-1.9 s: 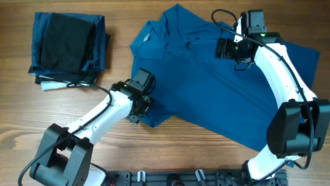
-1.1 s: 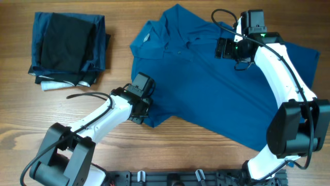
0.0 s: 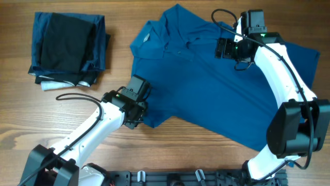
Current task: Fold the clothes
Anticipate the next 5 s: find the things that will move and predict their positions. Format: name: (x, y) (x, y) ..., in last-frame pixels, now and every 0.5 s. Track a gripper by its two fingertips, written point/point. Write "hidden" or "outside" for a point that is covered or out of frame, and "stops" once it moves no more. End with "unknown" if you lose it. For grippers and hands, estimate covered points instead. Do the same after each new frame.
robot's left gripper: (134, 119)/(141, 109) (140, 121)/(146, 111) (143, 117)/(147, 110) (145, 112)/(148, 107) (141, 117)/(144, 112) (137, 112)/(143, 107) (143, 109)/(143, 109) (140, 115)/(140, 115) (141, 111)/(141, 111) (143, 111)/(143, 111) (141, 122)/(141, 122)

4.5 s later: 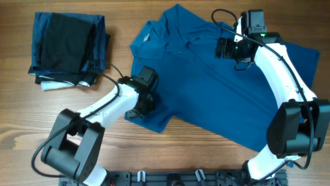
blue polo shirt: (226, 82) (225, 83) (221, 86) (219, 88) (219, 88) (219, 88) (219, 88) (223, 88) stops
robot's left gripper: (143, 111)/(143, 111) (141, 122)/(141, 122) (136, 140)/(136, 140) (144, 91)/(144, 91) (137, 67)/(138, 66) (143, 87)/(148, 86) (142, 88)/(148, 87) (144, 84)/(148, 84) (154, 10)/(154, 10) outside (127, 30)/(127, 30)
robot's right gripper: (216, 52)/(239, 55) (216, 51)/(239, 55) (216, 51)/(239, 55) (216, 51)/(239, 55) (218, 49)/(242, 52) (302, 66)/(302, 66) (301, 82)/(301, 82) (308, 84)/(311, 86) (296, 41)/(317, 52) (291, 40)/(312, 56) (237, 29)/(260, 28)

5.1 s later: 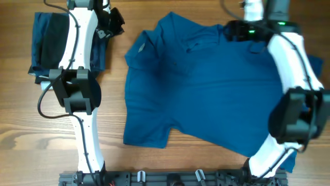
robot's left gripper: (122, 32)/(124, 31) (118, 41)/(130, 33) (116, 43)/(132, 32) (116, 43)/(132, 32) (116, 43)/(132, 32) (117, 44)/(131, 34) (117, 46)/(131, 36) (118, 47)/(135, 36) stops
robot's right gripper: (222, 31)/(242, 28) (176, 45)/(187, 38) (182, 49)/(189, 44) (183, 50)/(184, 49) (185, 27)/(185, 27) (199, 2)/(200, 2) (201, 0)/outside (206, 11)/(218, 8) (201, 37)/(201, 37) (200, 32)/(200, 32) (235, 10)/(237, 10)

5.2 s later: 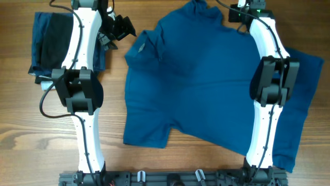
blue polo shirt: (223, 86) (223, 86) (223, 86) (223, 86) (223, 86) (223, 86) (212, 82) (196, 78) stops
robot's left gripper: (118, 47)/(135, 35) (118, 46)/(135, 35) (126, 41)/(142, 34) (136, 29)/(147, 27) (160, 13)/(160, 13) (160, 32)/(160, 32) (139, 31)/(139, 31) (123, 31)/(124, 30) (116, 10)/(120, 9) (96, 33)/(106, 28) (104, 37)/(121, 30)
robot's right gripper: (231, 12)/(231, 12) (208, 19)/(208, 19) (217, 7)/(219, 7) (252, 10)/(269, 15) (288, 15)/(313, 28) (288, 15)/(313, 28) (288, 15)/(313, 28) (288, 15)/(313, 28) (294, 0)/(319, 14) (277, 40)/(301, 55) (268, 101)/(290, 125)

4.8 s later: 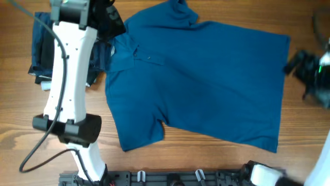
robot's left gripper: (98, 36)/(116, 29) (105, 37)/(123, 30) (105, 36)/(123, 29) (105, 37)/(123, 29) (105, 37)/(123, 29) (98, 40)/(109, 35) (93, 95)/(106, 87) (114, 143)/(124, 135) (123, 147)/(129, 143) (121, 152)/(131, 144) (125, 150)/(125, 150)
robot's right gripper: (284, 70)/(311, 92) (258, 121)/(268, 139) (275, 129)/(279, 150) (267, 135)/(272, 154) (268, 134)/(272, 149) (276, 134)/(276, 134) (276, 130)/(276, 132) (275, 129)/(276, 131) (275, 129)/(276, 131) (275, 129)/(276, 131) (273, 132)/(273, 132)

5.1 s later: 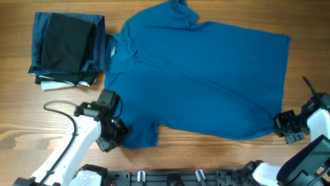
blue polo shirt: (195, 76) (197, 74) (198, 74) (199, 74) (199, 74) (199, 72) (199, 70) (199, 67) (199, 60) stops
robot's left gripper: (122, 145)/(122, 145) (112, 121)/(112, 121) (115, 105)/(115, 105) (116, 98)/(118, 97) (116, 100)/(116, 100) (118, 107)/(118, 107) (114, 111)/(114, 111) (115, 95)/(115, 95) (117, 59)/(118, 59) (124, 56)/(124, 56) (121, 49)/(121, 49)
robot's right gripper: (274, 130)/(275, 131) (284, 118)/(285, 120) (276, 118)/(282, 131) (267, 132)/(271, 148) (273, 138)/(273, 138) (283, 128)/(284, 129) (290, 122)/(290, 122) (289, 119)/(289, 119) (284, 91)/(284, 91) (283, 79)/(283, 79) (277, 82)/(277, 82)

